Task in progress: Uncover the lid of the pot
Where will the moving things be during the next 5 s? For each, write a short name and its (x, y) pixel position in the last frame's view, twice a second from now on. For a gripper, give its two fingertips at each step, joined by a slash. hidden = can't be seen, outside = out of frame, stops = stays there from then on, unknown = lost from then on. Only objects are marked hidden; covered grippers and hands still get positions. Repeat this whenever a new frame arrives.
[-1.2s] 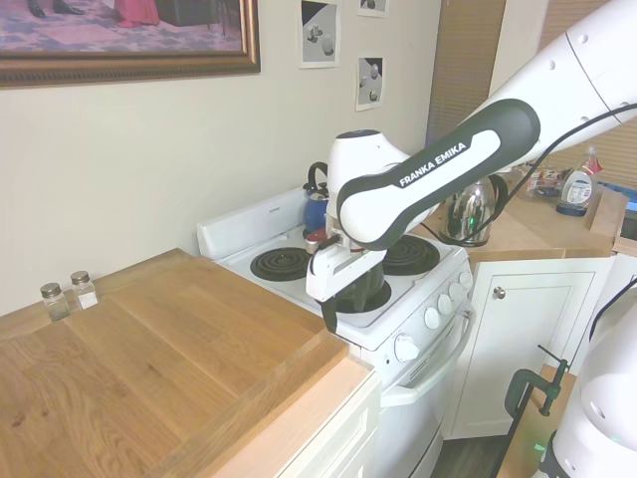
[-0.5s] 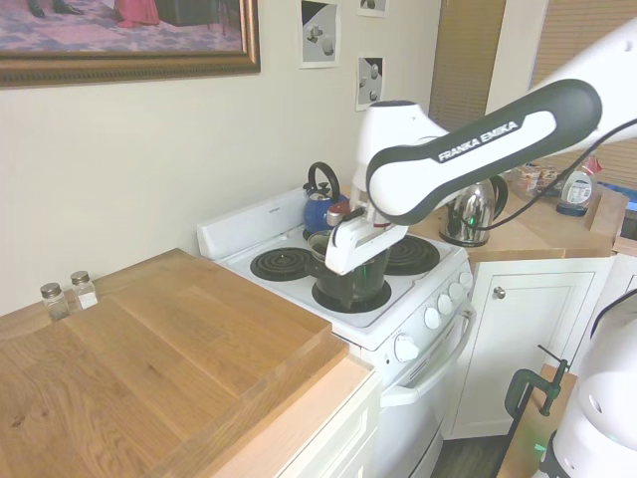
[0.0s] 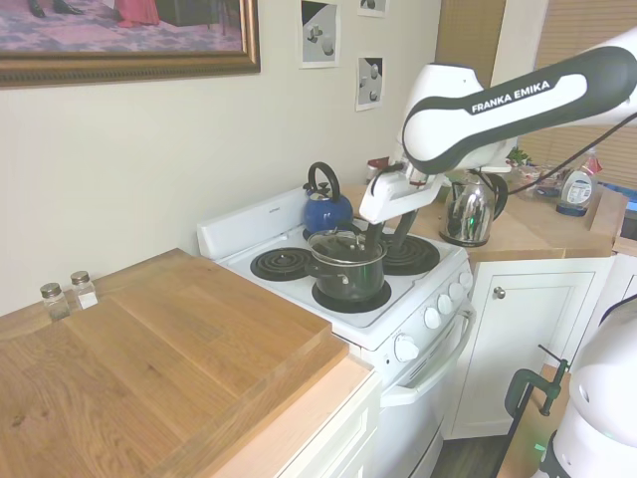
glass pot lid: (346, 247) (346, 247) (346, 247) (346, 247) (346, 247) (348, 243) (344, 222) (332, 196) (255, 233) (221, 325) (219, 355)
robot gripper: (369, 254)/(394, 250) (344, 226)/(367, 221) (335, 239)/(358, 232) (339, 238)/(355, 233) (344, 237)/(353, 234) (350, 232)/(357, 231) (347, 209)/(355, 207) (334, 181)/(344, 178) (253, 217)/(264, 212) (215, 313)/(224, 307) (215, 343)/(223, 338)

